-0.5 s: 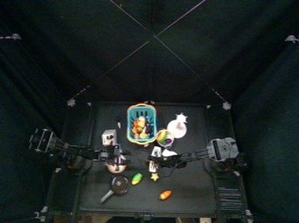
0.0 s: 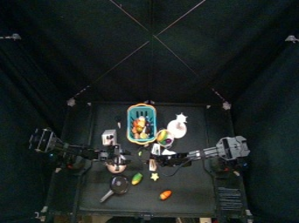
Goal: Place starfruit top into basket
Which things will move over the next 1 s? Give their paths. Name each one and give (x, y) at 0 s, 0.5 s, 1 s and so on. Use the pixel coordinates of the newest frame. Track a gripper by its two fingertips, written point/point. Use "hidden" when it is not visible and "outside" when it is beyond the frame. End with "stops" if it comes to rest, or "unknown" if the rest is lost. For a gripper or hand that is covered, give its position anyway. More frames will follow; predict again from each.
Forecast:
green starfruit top: (140, 153) hidden (139, 129)
robot's right gripper: (143, 160)/(144, 151) (136, 137)/(140, 128) (133, 133)/(138, 124)

